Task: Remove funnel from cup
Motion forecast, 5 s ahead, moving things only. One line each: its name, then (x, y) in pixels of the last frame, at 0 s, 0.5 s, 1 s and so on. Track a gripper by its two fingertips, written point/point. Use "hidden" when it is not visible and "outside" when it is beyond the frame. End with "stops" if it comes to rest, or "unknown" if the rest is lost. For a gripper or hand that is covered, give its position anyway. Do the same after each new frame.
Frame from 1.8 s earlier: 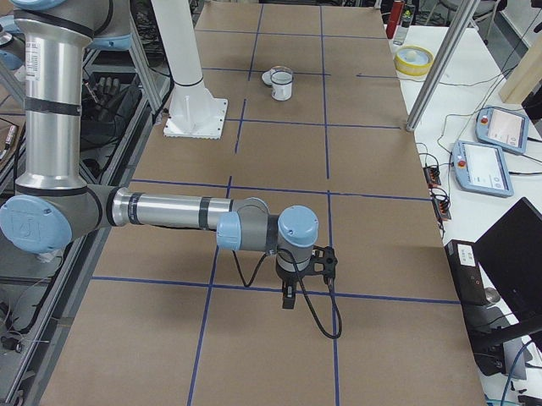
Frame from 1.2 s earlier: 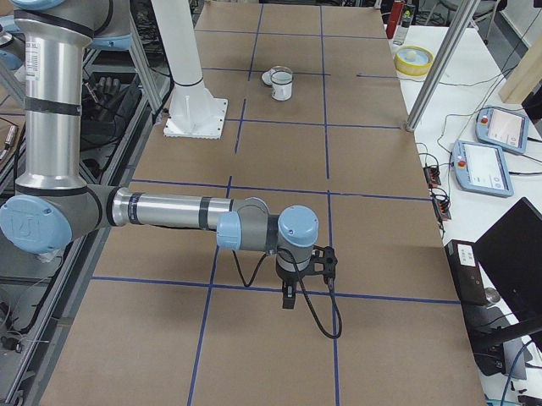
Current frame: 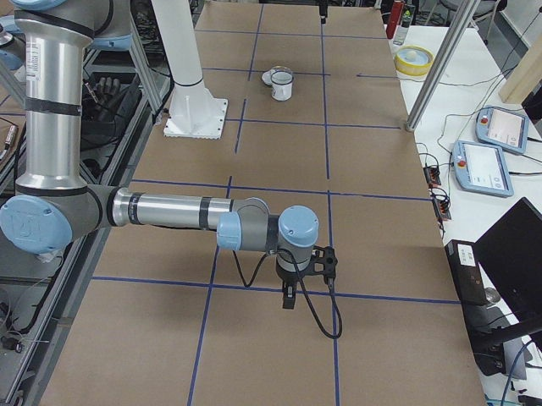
clear glass funnel: (281, 75) (281, 75) (281, 75) (281, 75) (281, 75) (280, 67) (298, 49) (328, 61) (349, 72) (351, 76) (352, 80)
robot's left gripper: (323, 23)/(321, 28) (299, 59)/(301, 65) (281, 74)/(283, 82) (278, 80)/(279, 89) (278, 85)/(278, 89) (281, 77)/(281, 77) (302, 52)/(302, 52) (340, 59)/(341, 59) (358, 69)/(359, 68) (360, 74)/(361, 73) (354, 75)/(365, 69)

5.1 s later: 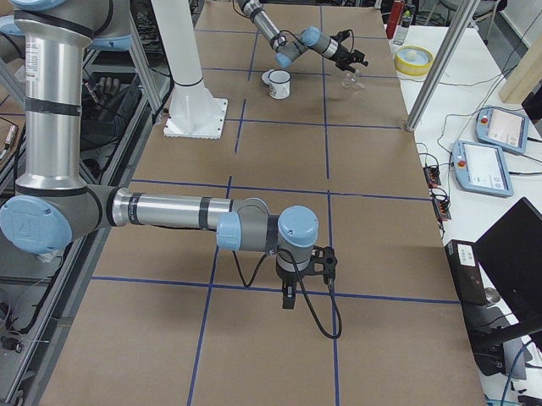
white lid with knob: (272, 78) (272, 78) (272, 78) (272, 78) (272, 78) (272, 78) (272, 78) (272, 78) (272, 78) (272, 70) (273, 59)
robot's left gripper: (353, 74)/(364, 68) (334, 66)/(342, 67) (311, 40)/(312, 47) (288, 34)/(286, 43) (275, 56)/(272, 64) (277, 66)/(274, 74) (275, 70)/(272, 77) (274, 71)/(271, 78) (273, 72)/(270, 79) (272, 74)/(270, 78) (272, 60)/(271, 63)

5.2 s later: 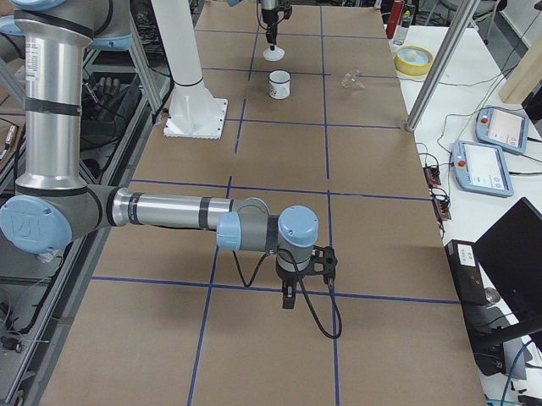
white lid with knob: (274, 54) (281, 61) (283, 66) (283, 71) (282, 73) stops
robot's left gripper: (273, 51)/(272, 54) (281, 57)/(279, 61) (285, 67)/(284, 70) (284, 68)/(283, 72) (281, 71)/(280, 74) (279, 71)/(278, 75) (279, 71)/(278, 75) (279, 71)/(278, 75) (283, 63)/(280, 72) (307, 30)/(302, 38) (312, 3)/(307, 11)

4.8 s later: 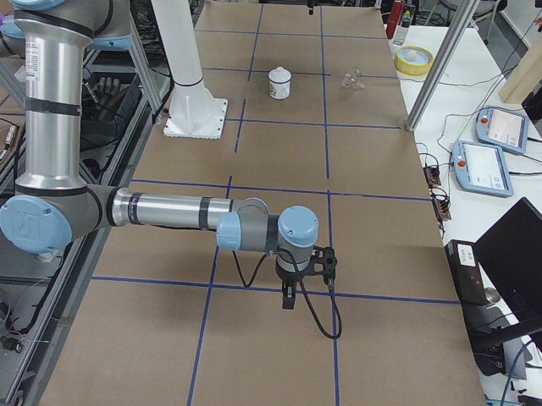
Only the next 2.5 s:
robot's left gripper: (313, 11)/(309, 18) outside/(300, 2) outside stops

